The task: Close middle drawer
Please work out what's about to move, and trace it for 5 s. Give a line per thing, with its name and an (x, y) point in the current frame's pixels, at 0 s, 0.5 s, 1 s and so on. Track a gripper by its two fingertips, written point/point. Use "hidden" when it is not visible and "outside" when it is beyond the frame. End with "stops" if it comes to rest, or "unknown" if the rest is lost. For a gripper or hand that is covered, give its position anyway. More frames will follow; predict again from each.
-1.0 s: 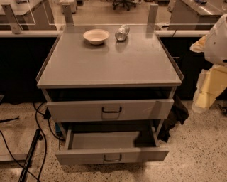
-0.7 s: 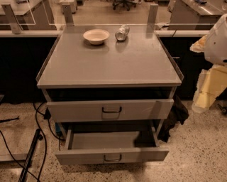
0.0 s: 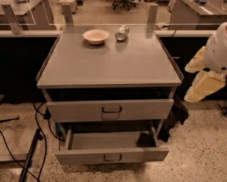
robot gripper: (186, 69)/(187, 100) (179, 93)/(180, 103) (172, 116)/(173, 119) (173, 120)/(173, 123) (173, 128)/(172, 132) (170, 143)/(170, 146) (166, 154)/(166, 157) (161, 160)/(162, 163) (155, 161)/(156, 164) (148, 161)/(148, 164) (145, 162)/(145, 165)

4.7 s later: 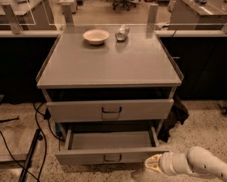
grey drawer with black handle: (111, 142) (111, 142) (111, 142) (111, 142) (111, 142) (111, 138) (111, 134) (111, 129) (111, 127) stops
robot gripper: (145, 162)/(145, 165) (145, 162)/(145, 165) (143, 161)/(143, 164) (140, 159)/(141, 162) (139, 157)/(139, 159) (139, 152)/(139, 154) (138, 146)/(138, 149) (137, 141)/(137, 144) (136, 138)/(136, 141) (135, 138)/(135, 140) (136, 140)/(136, 142)

